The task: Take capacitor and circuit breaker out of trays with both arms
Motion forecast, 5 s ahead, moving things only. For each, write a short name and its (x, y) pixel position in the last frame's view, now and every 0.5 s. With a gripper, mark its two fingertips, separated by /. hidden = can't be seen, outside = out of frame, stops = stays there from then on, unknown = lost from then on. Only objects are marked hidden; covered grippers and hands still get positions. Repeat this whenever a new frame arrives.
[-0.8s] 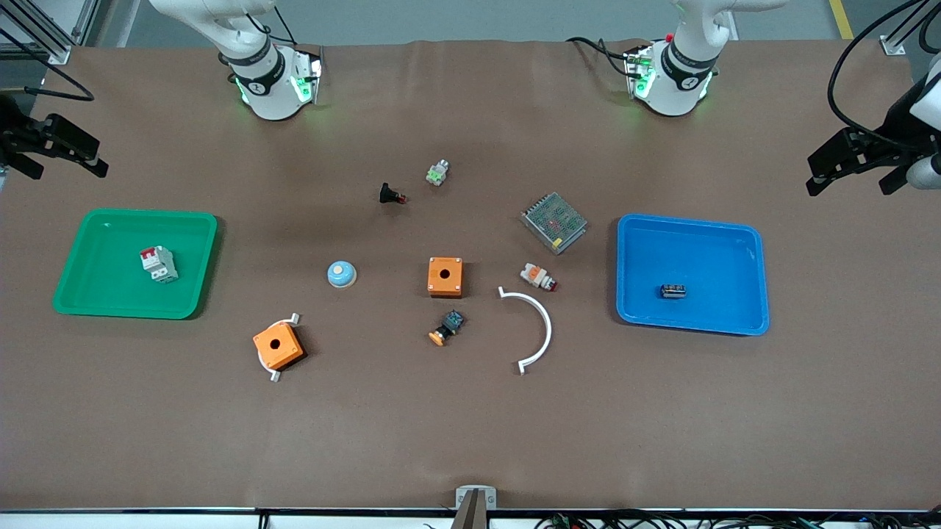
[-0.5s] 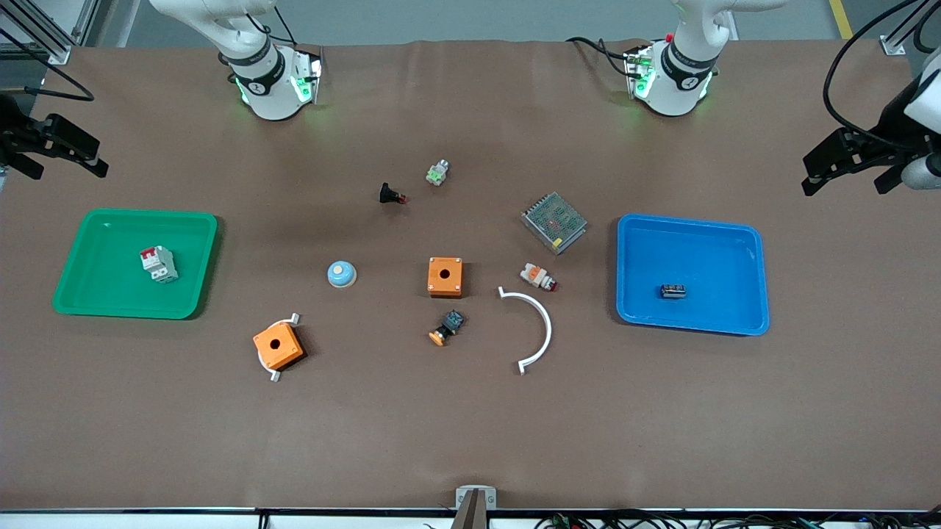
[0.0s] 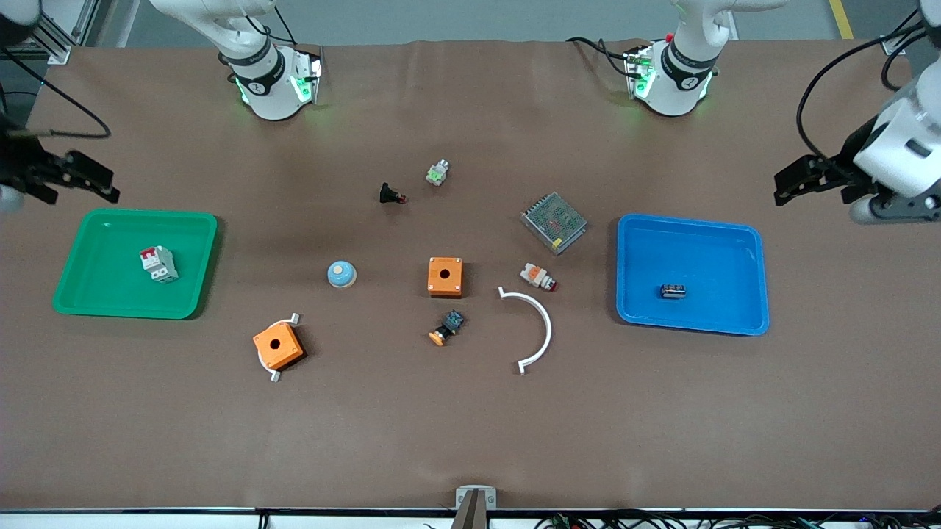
white and red circuit breaker: (159, 263) (159, 263) (159, 263) (159, 263) (159, 263) (159, 263) (166, 272) (206, 279) (285, 283) (340, 292) (375, 301)
small black capacitor: (672, 291) (672, 291) (672, 291) (672, 291) (672, 291) (672, 291) (633, 303) (550, 316) (503, 326) (497, 335) (495, 339)
robot's left gripper: (779, 201)/(841, 199) (737, 231)/(789, 229) (682, 275)/(725, 276) (653, 286)/(693, 287) (652, 285)/(689, 287) (658, 285)/(679, 286) (640, 313)/(662, 312) (544, 319)/(564, 311) (493, 326)/(511, 318) (482, 336)/(501, 328) (479, 353)/(513, 337)
robot's right gripper: (58, 198)/(115, 196) (94, 244)/(144, 238) (117, 260)/(158, 248) (129, 266)/(167, 252) (137, 269)/(172, 255) (145, 265)/(167, 256) (151, 270)/(166, 263) (194, 277)/(212, 273) (285, 273)/(304, 273) (340, 287)/(357, 287) (371, 296)/(387, 296)

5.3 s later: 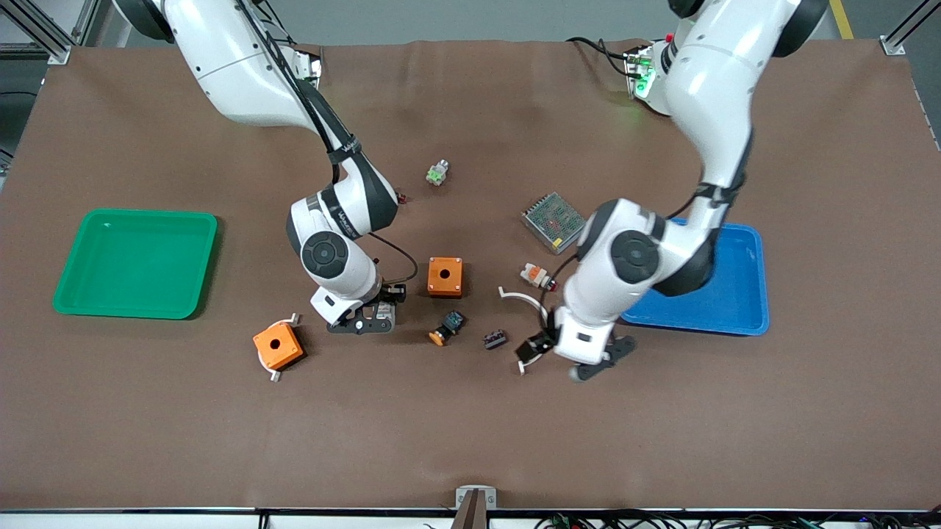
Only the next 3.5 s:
robot's left gripper: (526, 358)/(561, 337) (636, 332)/(679, 316) (748, 294)/(800, 289) (768, 252)/(824, 252) (785, 234)/(847, 237) (785, 233)/(847, 238) (796, 234)/(860, 239) (796, 236)/(860, 240)
robot's right gripper: (372, 302)/(394, 301) (347, 301)/(389, 301) (274, 280)/(324, 282) (132, 249)/(190, 249) (41, 211)/(103, 212) (47, 182)/(107, 181) (50, 179)/(110, 174) (52, 178)/(111, 173)

